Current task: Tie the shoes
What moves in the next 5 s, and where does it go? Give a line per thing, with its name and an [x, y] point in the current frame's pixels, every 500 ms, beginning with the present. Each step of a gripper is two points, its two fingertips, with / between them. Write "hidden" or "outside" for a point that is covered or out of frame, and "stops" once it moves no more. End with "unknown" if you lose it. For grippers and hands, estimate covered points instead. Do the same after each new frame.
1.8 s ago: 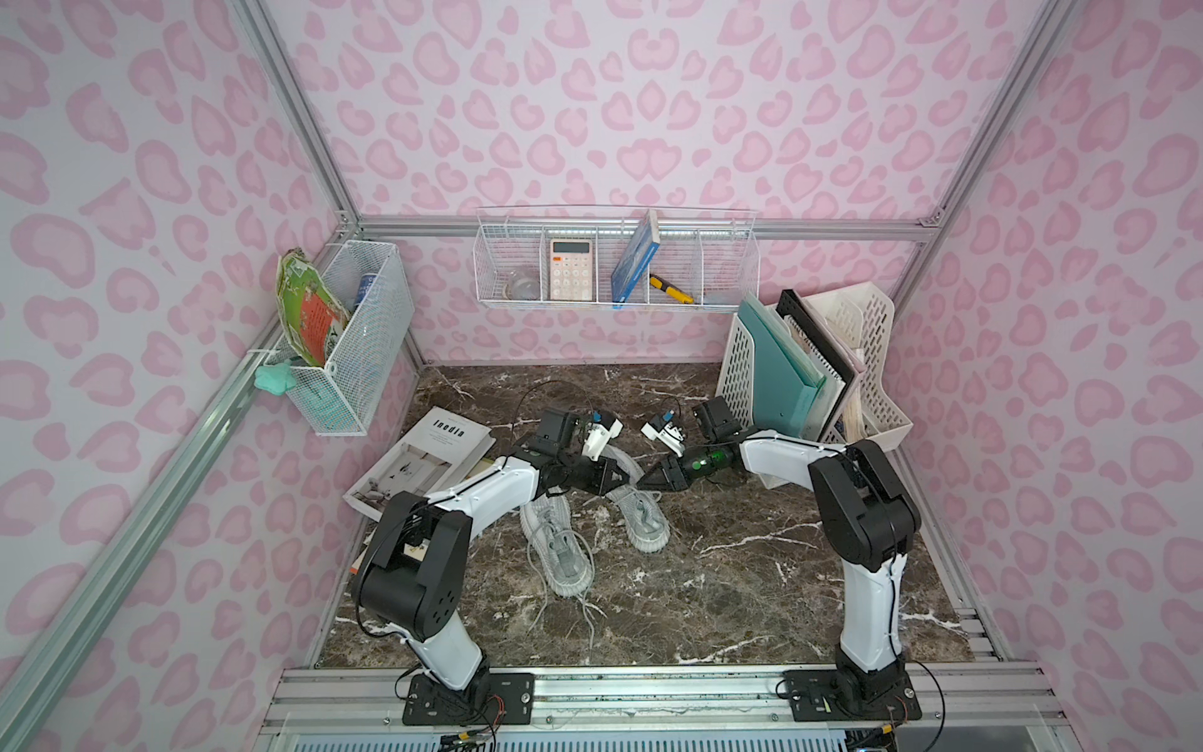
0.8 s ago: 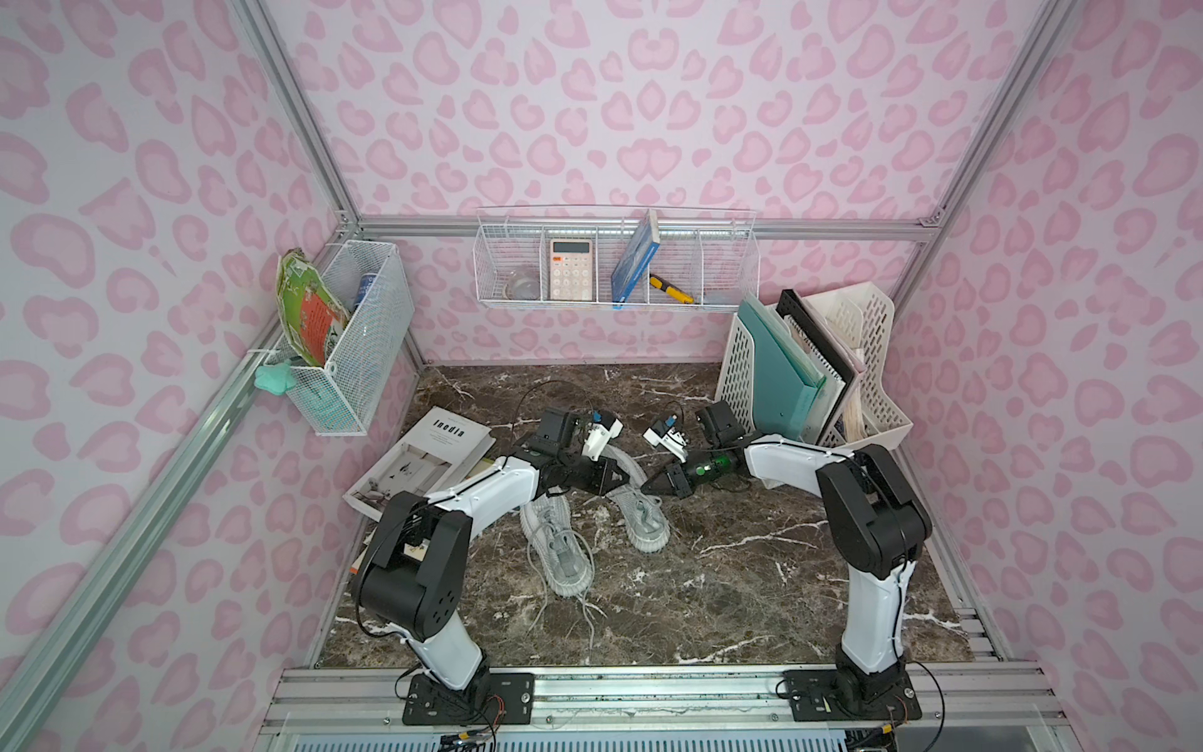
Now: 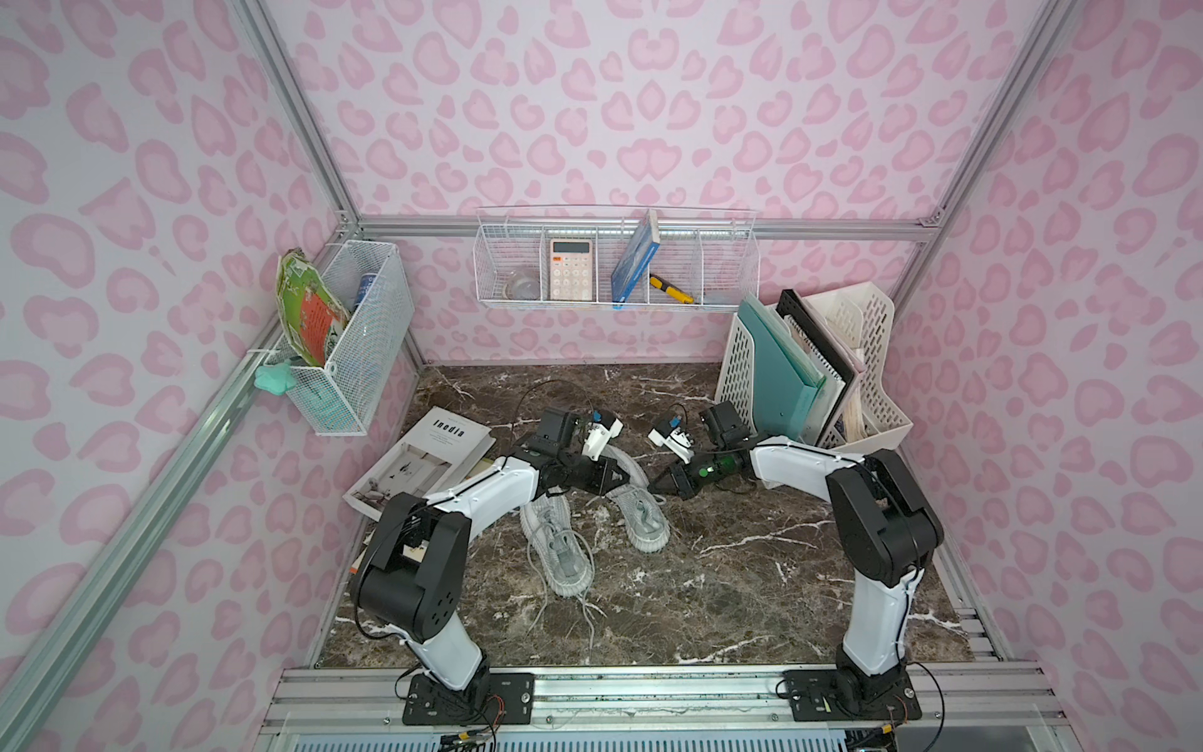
robot's left gripper: [629, 477]/[629, 477] [624, 478]/[625, 478] [622, 478]/[622, 478] [616, 480]/[617, 480] [608, 482]/[609, 482] [602, 474]/[613, 474] [598, 499]/[616, 498] [619, 498]/[626, 497] stops
robot's right gripper: [650, 489]/[650, 489] [652, 494]/[652, 494] [656, 492]/[656, 492] [659, 494]/[659, 494] [665, 492]/[665, 492] [663, 472]/[667, 470] [635, 474]/[644, 465] [626, 485]/[634, 475] stops

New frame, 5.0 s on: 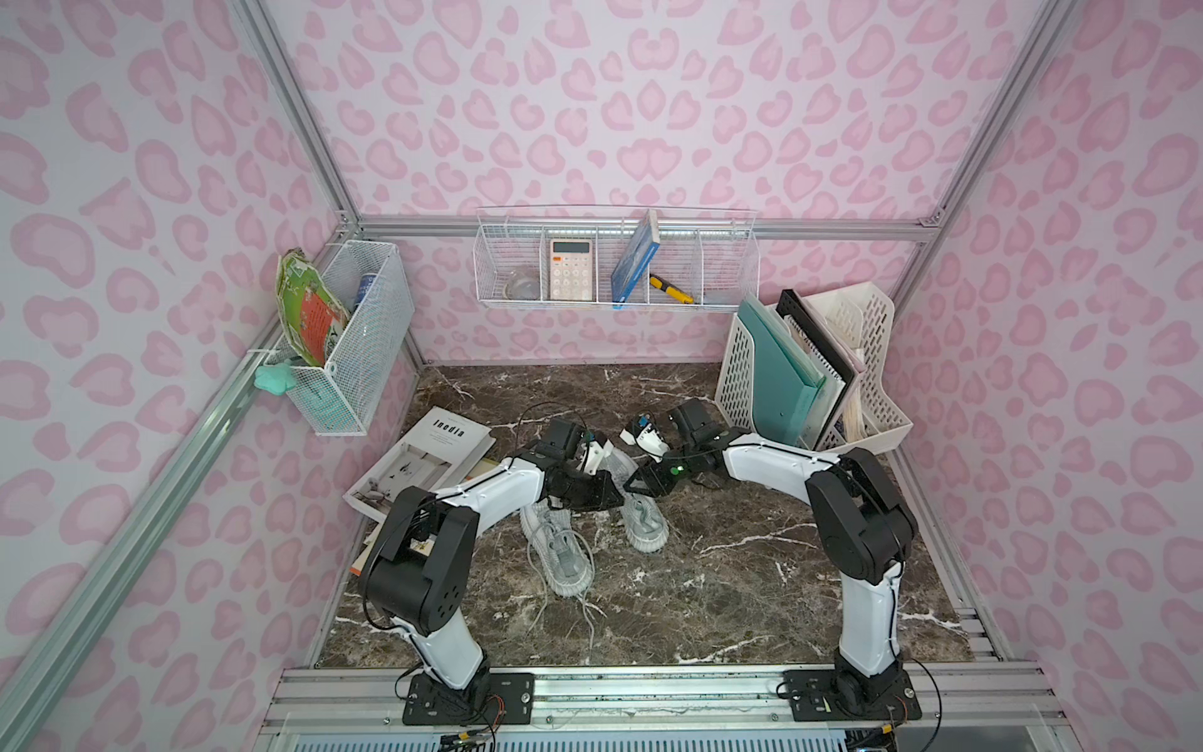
robot's left gripper: [619, 501]/[625, 501] [615, 505]/[616, 505] [609, 515]/[611, 515] [587, 491]/[606, 487] [589, 481]/[610, 473] [598, 489]/[607, 485] [603, 489]/[604, 489] [603, 490]/[604, 490] [603, 490]/[604, 489] [598, 490]/[599, 490] [594, 494]/[595, 493]
robot's right gripper: [625, 488]/[633, 478] [626, 488]/[635, 478] [628, 488]/[637, 479] [646, 473]/[659, 466] [646, 478]/[663, 477] [636, 480]/[653, 484] [633, 481]/[647, 487] [634, 482]/[646, 488] [641, 476]/[644, 478] stops

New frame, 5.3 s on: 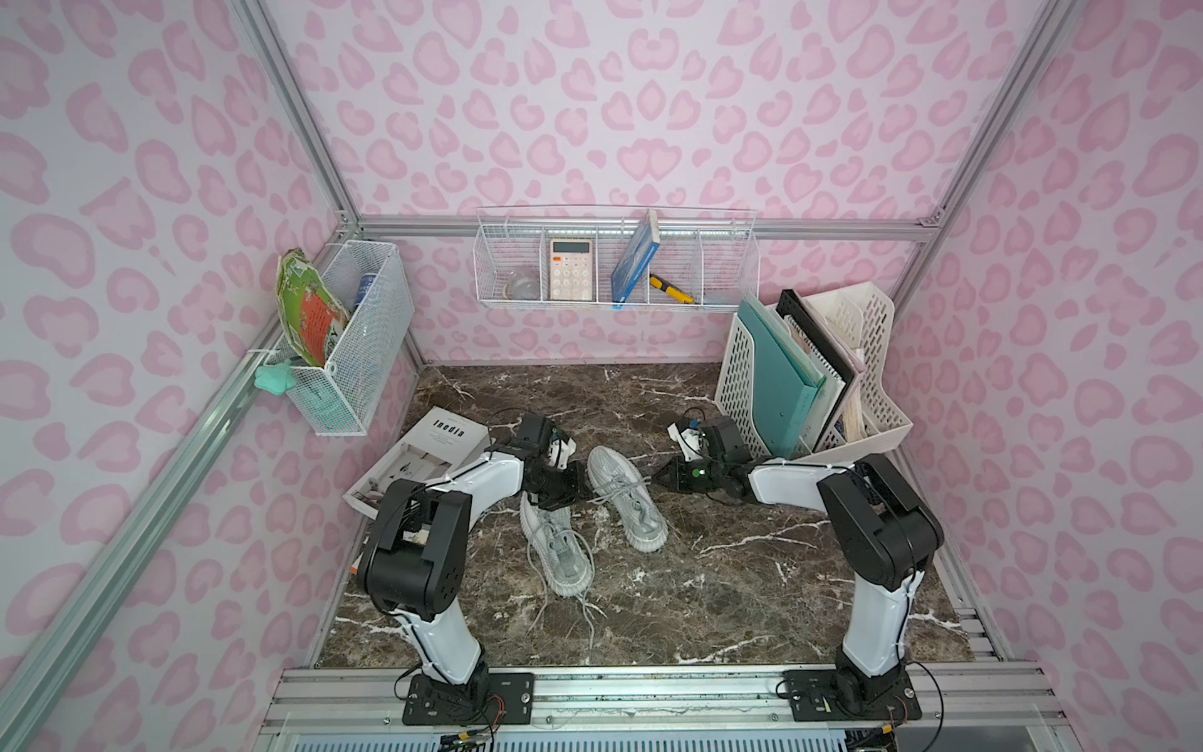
grey lace-up sneaker: [628, 498] [628, 498] [628, 498] [645, 481] [677, 450] [684, 442] stops
grey lace-up sneaker: [554, 538] [554, 538] [554, 538] [554, 538] [554, 538] [554, 538] [574, 521] [599, 495] stops
robot's left gripper: [592, 494]/[593, 494] [591, 489]/[598, 486] [575, 475]/[595, 469] [574, 476]/[594, 470] [560, 485]/[582, 478] [529, 549]/[555, 540] [565, 529]/[565, 529] [610, 493]/[612, 493] [592, 494]/[594, 494] stops
robot's right gripper: [652, 479]/[652, 479] [651, 467]/[660, 467] [637, 502]/[653, 494] [664, 480]/[665, 480] [693, 443]/[704, 443] [664, 439]/[691, 430] [660, 465]/[685, 455] [695, 488]/[720, 480] [668, 507]/[690, 496] [620, 559]/[637, 545] [604, 566]/[619, 556]

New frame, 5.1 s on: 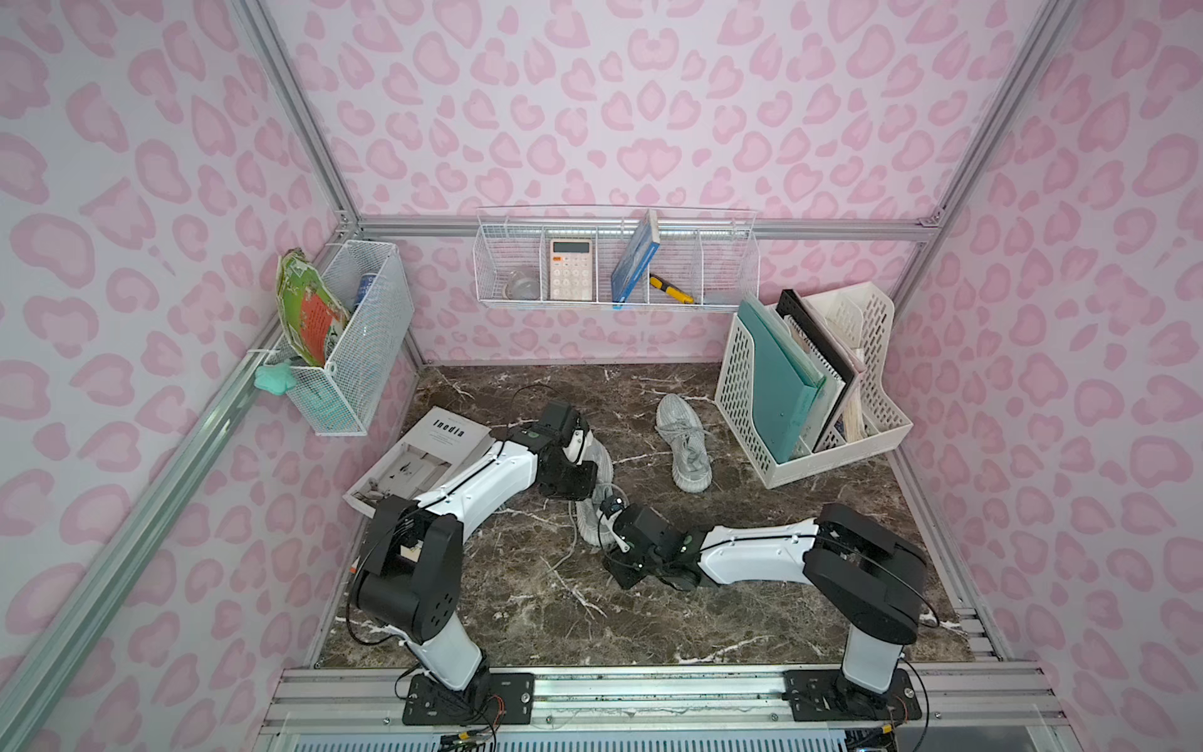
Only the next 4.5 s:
grey lace-up sneaker: [594, 491] [610, 498] [623, 506] stops
robot's left gripper: [591, 490]/[593, 490] [593, 490]/[595, 490] [619, 510]/[621, 510] [592, 518]/[616, 520] [559, 547]/[585, 547] [569, 554]/[580, 555] [571, 528]/[572, 528] [557, 509]/[558, 509] [562, 502]/[563, 502] [570, 492]/[571, 492]
robot's right gripper: [604, 565]/[617, 556] [632, 552]/[633, 552] [697, 490]/[697, 490] [687, 460]/[687, 460] [670, 451]/[670, 451] [666, 451]/[666, 451] [683, 432]/[683, 432] [691, 412]/[691, 412] [645, 417]/[645, 417] [597, 460]/[604, 457]

